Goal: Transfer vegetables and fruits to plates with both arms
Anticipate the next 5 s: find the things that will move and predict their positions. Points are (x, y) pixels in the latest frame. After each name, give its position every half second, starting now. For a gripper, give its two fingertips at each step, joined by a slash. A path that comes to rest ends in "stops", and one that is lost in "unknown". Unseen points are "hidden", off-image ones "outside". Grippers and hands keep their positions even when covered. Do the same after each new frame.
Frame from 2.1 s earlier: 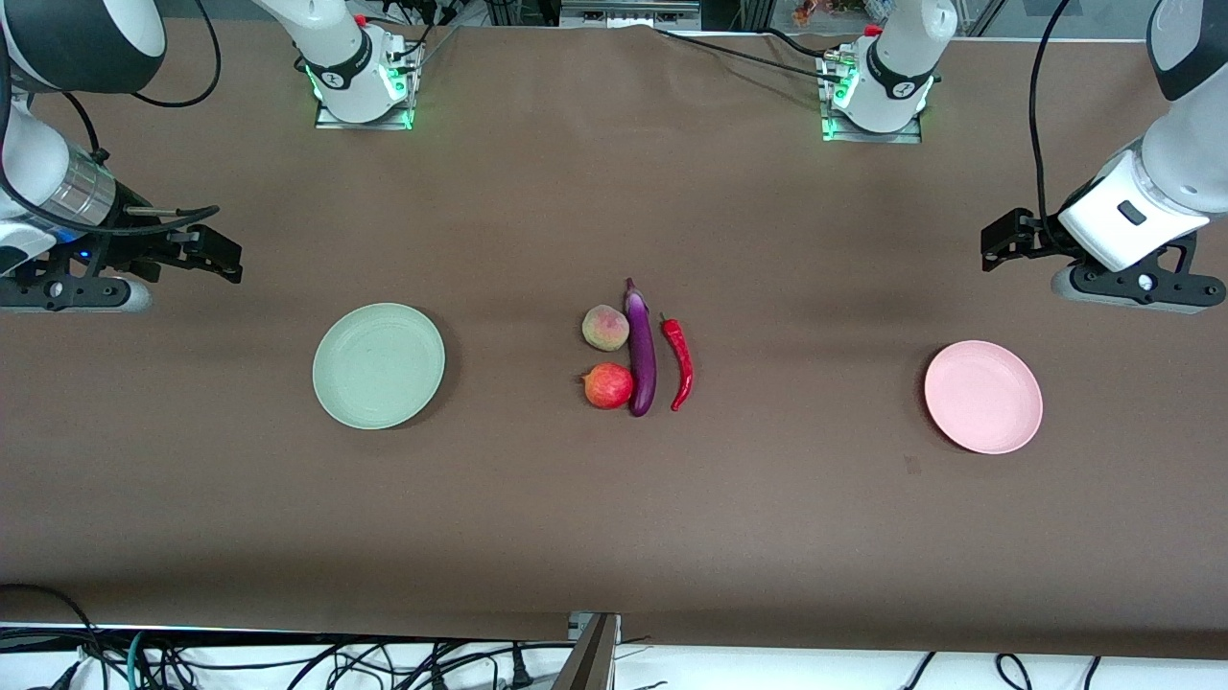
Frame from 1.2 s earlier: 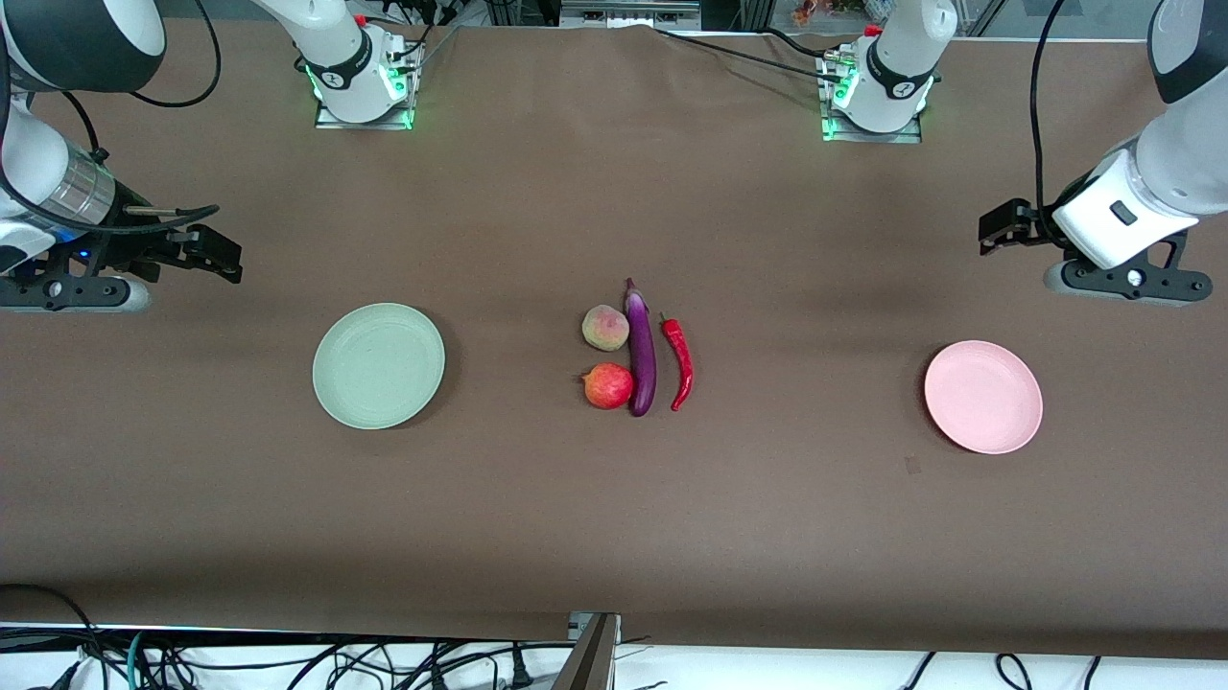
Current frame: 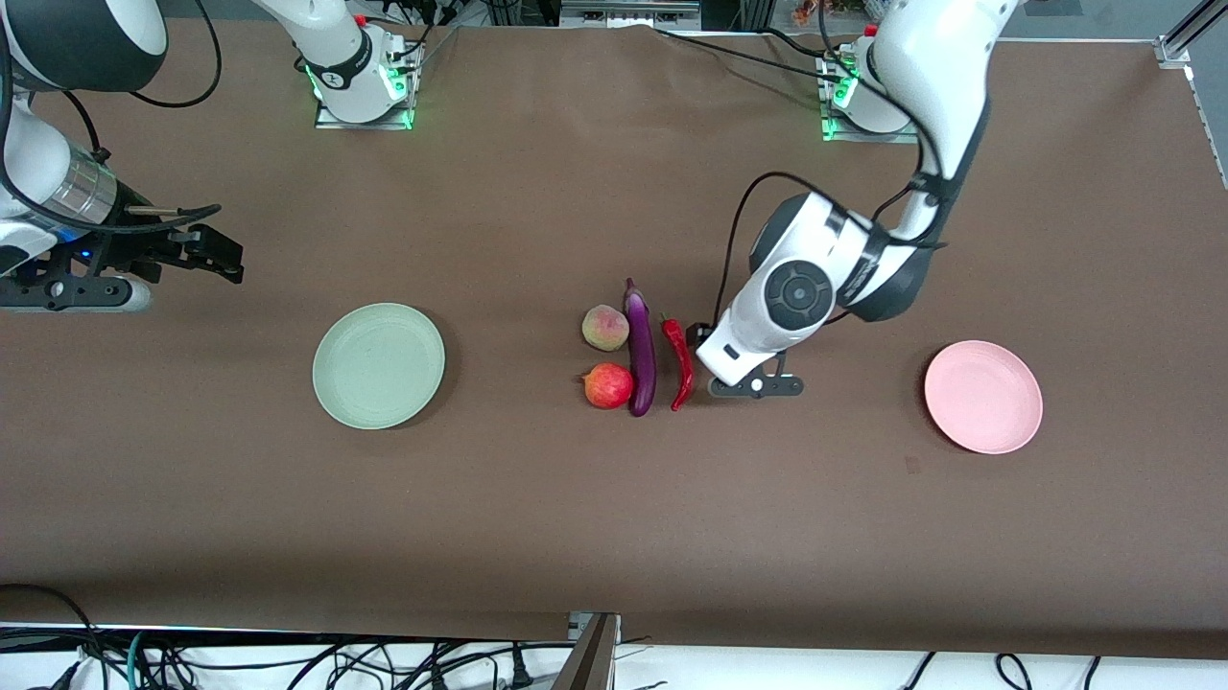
red chili pepper: (679, 362) (679, 362) hidden hidden hidden (996, 401) (1016, 414) (1004, 411) (1000, 410) hidden hidden
robot's left gripper: (702, 340)/(756, 340) (664, 354)/(713, 353) (670, 355)/(702, 354) (695, 358)/(705, 358) (853, 376)/(865, 377) (986, 393)/(998, 394) (1012, 413)/(1033, 416) (1001, 413)/(1061, 423) (921, 380)/(974, 393) (913, 377)/(965, 390) (912, 377)/(963, 389)
robot's right gripper: (163, 277)/(238, 278) (163, 277)/(238, 278) (164, 277)/(239, 277) (167, 277)/(241, 277) (172, 278)/(247, 278) (175, 279)/(250, 279) (183, 281)/(257, 280) (208, 281)/(279, 278) (335, 306)/(399, 306) (494, 307)/(552, 311) (559, 301)/(614, 309)

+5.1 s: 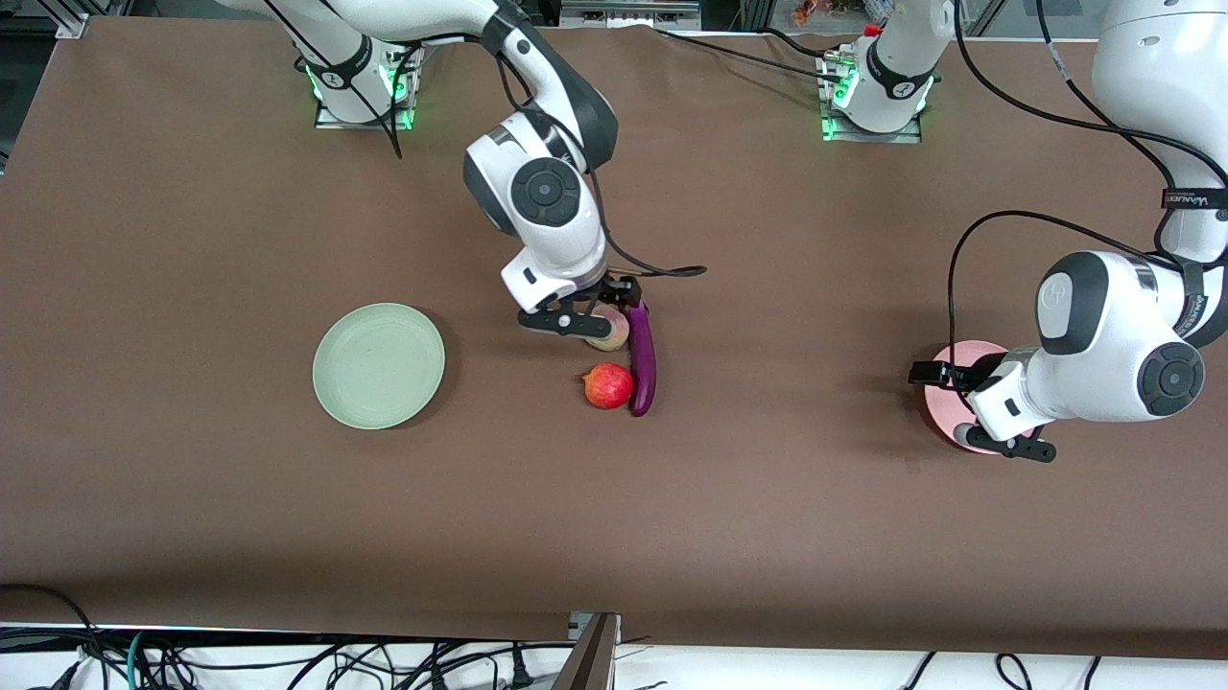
purple eggplant: (641, 351) (641, 351) (641, 351) (641, 351) (641, 351) (641, 351) (641, 351) (641, 351) (641, 351) (647, 353) (664, 360)
pale pink-green peach: (604, 328) (604, 328) (604, 328) (601, 328) (567, 334) (534, 340) (503, 345) hidden hidden hidden (372, 364)
robot's left gripper: (911, 377)/(962, 389) (910, 376)/(960, 389) (909, 376)/(960, 388) (908, 375)/(959, 388) (906, 375)/(957, 387) (904, 375)/(954, 387) (889, 372)/(939, 387) (777, 346)/(829, 363) (675, 321)/(725, 335) (615, 324)/(656, 332) (629, 333)/(646, 337)
robot's right gripper: (565, 300)/(619, 307) (596, 291)/(648, 300) (585, 310)/(635, 318) (584, 317)/(633, 325) (585, 324)/(625, 330) (557, 326)/(598, 331) (465, 337)/(511, 335) (363, 373)/(408, 363) (349, 370)/(394, 361) (353, 371)/(406, 363) (426, 372)/(480, 371)

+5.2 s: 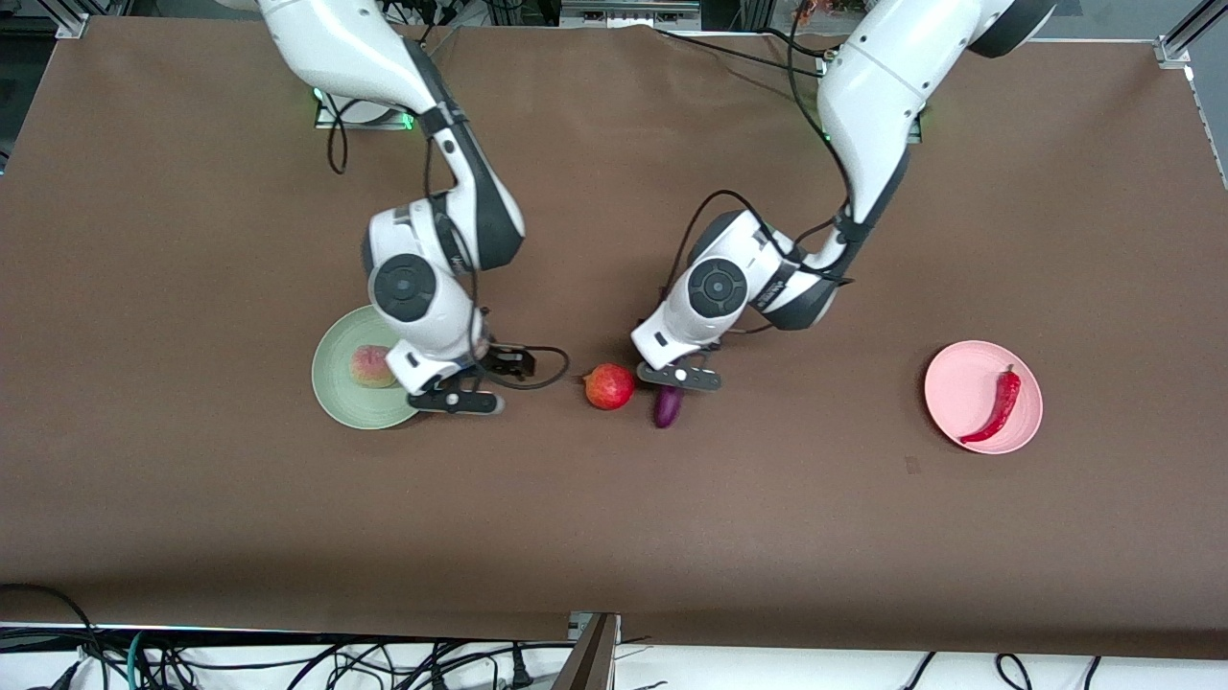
purple eggplant: (672, 362) (818, 383) (928, 365) (977, 358) (982, 364) (993, 371) stops
red pomegranate: (608, 385) (608, 385) (608, 385) (608, 385) (608, 385) (544, 385) (493, 378) (448, 369) (412, 362) stops
robot's left gripper: (655, 341)/(673, 344) (814, 358)/(835, 363) (926, 341)/(945, 347) (978, 336)/(997, 344) (986, 344)/(1006, 356) (982, 342)/(1026, 369) (992, 326)/(1042, 361) (982, 257)/(1046, 297) (977, 241)/(1045, 279) (1004, 271)/(1081, 285) (1013, 260)/(1092, 270)
robot's right gripper: (465, 372)/(517, 375) (538, 366)/(588, 376) (561, 364)/(610, 378) (588, 369)/(635, 384) (594, 374)/(633, 386) (537, 370)/(582, 376) (398, 366)/(444, 364) (391, 363)/(434, 361) (377, 355)/(429, 352) (309, 321)/(370, 317) (206, 230)/(278, 222)

